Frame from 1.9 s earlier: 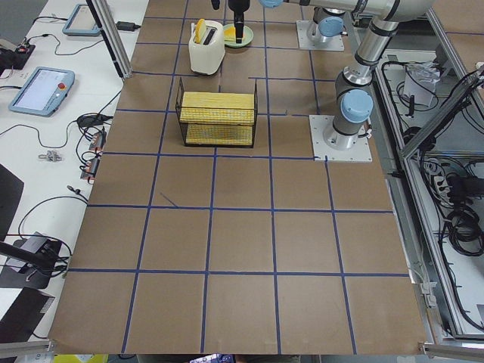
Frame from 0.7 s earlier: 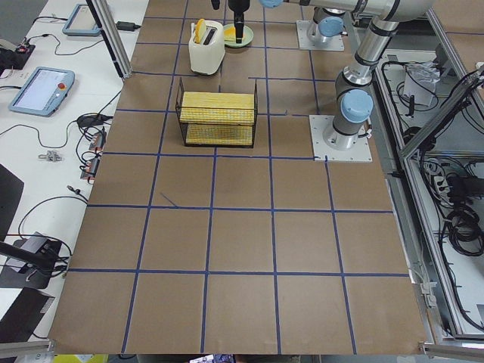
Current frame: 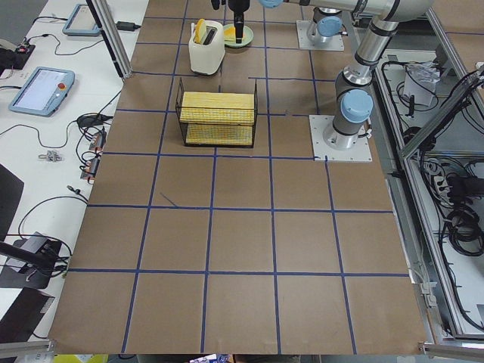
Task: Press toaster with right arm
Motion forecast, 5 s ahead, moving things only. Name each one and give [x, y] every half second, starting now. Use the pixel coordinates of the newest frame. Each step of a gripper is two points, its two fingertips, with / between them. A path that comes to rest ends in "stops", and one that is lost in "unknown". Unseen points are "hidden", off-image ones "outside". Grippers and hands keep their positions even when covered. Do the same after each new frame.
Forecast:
left gripper: [222, 5]/[224, 5] [218, 6]/[220, 6] [214, 9]/[216, 9] [212, 12]/[214, 12] [212, 17]/[214, 17] [213, 22]/[215, 22] [213, 27]/[215, 27] [213, 31]/[215, 31] [212, 33]/[215, 33] [212, 33]/[214, 33] [210, 28]/[212, 28]

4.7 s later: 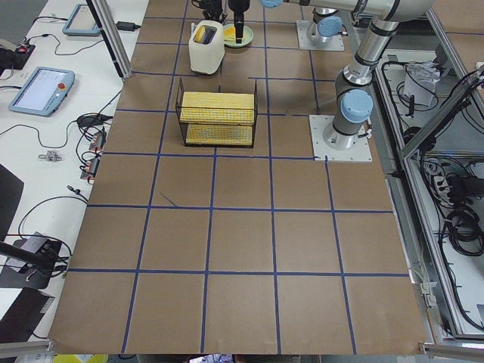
left gripper: [212, 33]/[214, 33] [209, 24]/[211, 24] [206, 14]/[208, 14] outside outside outside outside outside outside outside outside

